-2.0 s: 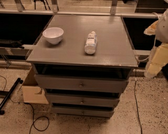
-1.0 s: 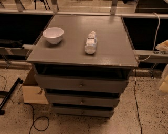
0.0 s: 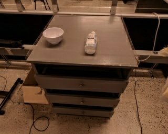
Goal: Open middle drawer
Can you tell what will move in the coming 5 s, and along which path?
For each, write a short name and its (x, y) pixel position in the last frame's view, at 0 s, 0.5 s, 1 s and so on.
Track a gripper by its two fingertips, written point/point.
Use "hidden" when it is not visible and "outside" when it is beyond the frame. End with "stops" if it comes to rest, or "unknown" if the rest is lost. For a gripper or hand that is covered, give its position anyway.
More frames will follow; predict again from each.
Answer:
robot gripper: (159, 53)/(164, 101) (157, 63)/(163, 111) (148, 69)/(159, 114) (144, 69)/(157, 115) (146, 69)/(157, 116) (146, 84)/(155, 129) (136, 101)/(145, 133) (136, 101)/(145, 133) (137, 97)/(142, 133) (139, 97)/(141, 133) (139, 97)/(139, 133)

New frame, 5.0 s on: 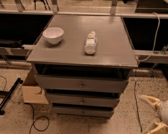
robot gripper: (139, 97)/(139, 133) (137, 104)/(133, 133) (133, 114)/(129, 133) (124, 108)/(119, 133) (114, 101)/(112, 133) (113, 104)/(109, 133) (112, 109)/(104, 133) (112, 107)/(102, 133) (112, 105)/(99, 133) (113, 104)/(96, 133) (113, 104)/(94, 132)

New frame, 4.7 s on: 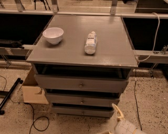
robot gripper: (113, 104)/(96, 133) (113, 103)/(93, 131) (114, 103)/(91, 129) (114, 103)/(89, 127) (113, 103)/(88, 127) (111, 100)/(88, 123) (110, 98)/(87, 118) (110, 97)/(88, 118) (108, 98)/(88, 120) (107, 101)/(88, 125) (106, 105)/(87, 130)

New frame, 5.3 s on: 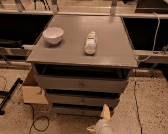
robot gripper: (105, 104)/(87, 129) (100, 99)/(84, 124) (100, 99)/(83, 124) (101, 99)/(85, 122) (104, 98)/(88, 120) (103, 98)/(88, 121) (101, 96)/(88, 121) (99, 96)/(87, 121) (98, 95)/(87, 119) (99, 93)/(88, 116) (100, 93)/(89, 115)

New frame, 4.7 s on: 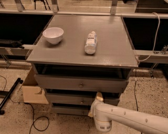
robot gripper: (99, 92)/(88, 115) (100, 93)/(89, 115) (101, 93)/(90, 115) (101, 93)/(90, 116) (99, 93)/(89, 116) (99, 94)/(89, 117) (99, 93)/(89, 115) (99, 91)/(89, 112) (98, 91)/(89, 110) (98, 92)/(89, 110) (97, 93)/(90, 109)

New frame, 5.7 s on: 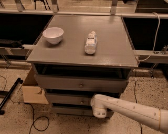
robot gripper: (96, 95)/(92, 105) (96, 95)/(92, 105) (97, 95)/(93, 106) (97, 96)/(93, 107) (98, 97)/(93, 109) (98, 97)/(93, 109) (98, 97)/(93, 109) (99, 96)/(93, 111) (101, 94)/(91, 117) (102, 94)/(92, 117) (102, 94)/(93, 116)

